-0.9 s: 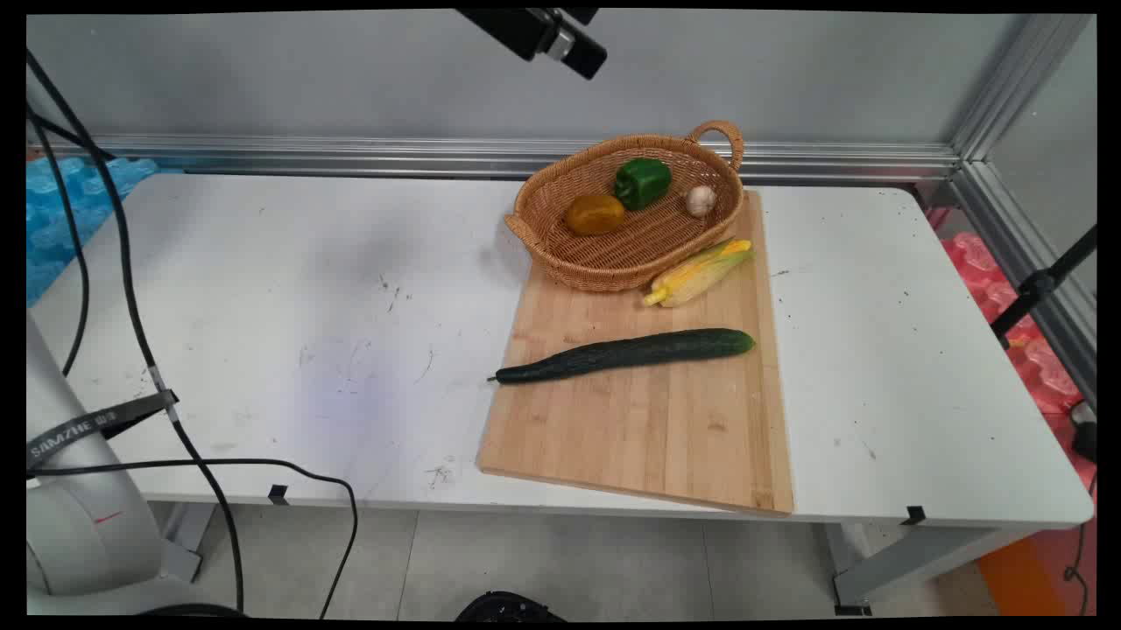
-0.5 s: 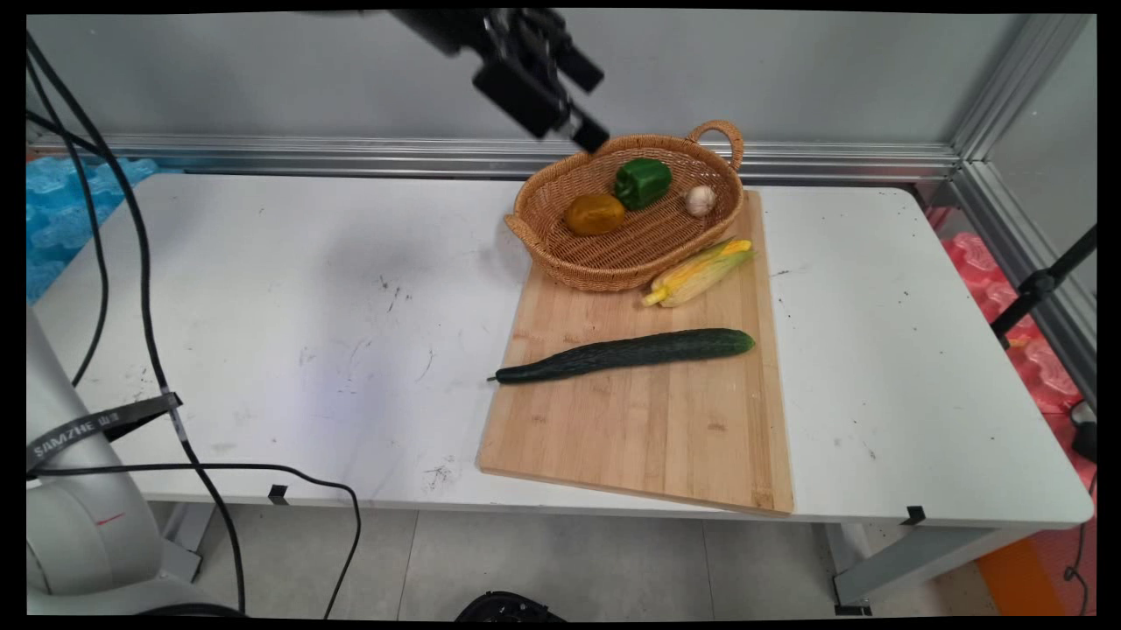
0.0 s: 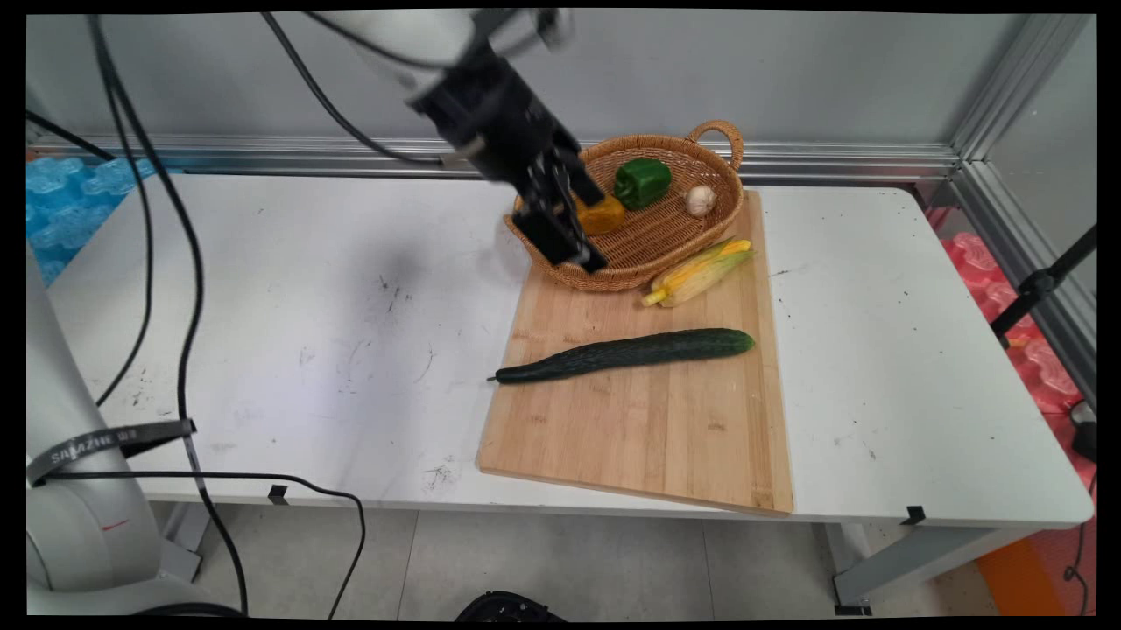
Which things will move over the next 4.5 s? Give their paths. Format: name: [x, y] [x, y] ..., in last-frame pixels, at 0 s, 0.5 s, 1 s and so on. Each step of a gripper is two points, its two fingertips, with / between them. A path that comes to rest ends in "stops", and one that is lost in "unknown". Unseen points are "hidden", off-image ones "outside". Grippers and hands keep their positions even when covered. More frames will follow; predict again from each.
long green cucumber: [634, 352] [634, 352] [634, 352] [634, 350] [634, 344] [638, 327] [658, 264] [678, 201] [691, 170] [690, 173]
robot gripper: [599, 268]/[599, 200] [598, 330]/[595, 265] [598, 366]/[595, 309] [606, 377]/[600, 329] [606, 363]/[602, 328] [610, 340]/[608, 315] [633, 280]/[628, 256] [655, 220]/[648, 197] [668, 190]/[661, 167] [668, 191]/[663, 169]

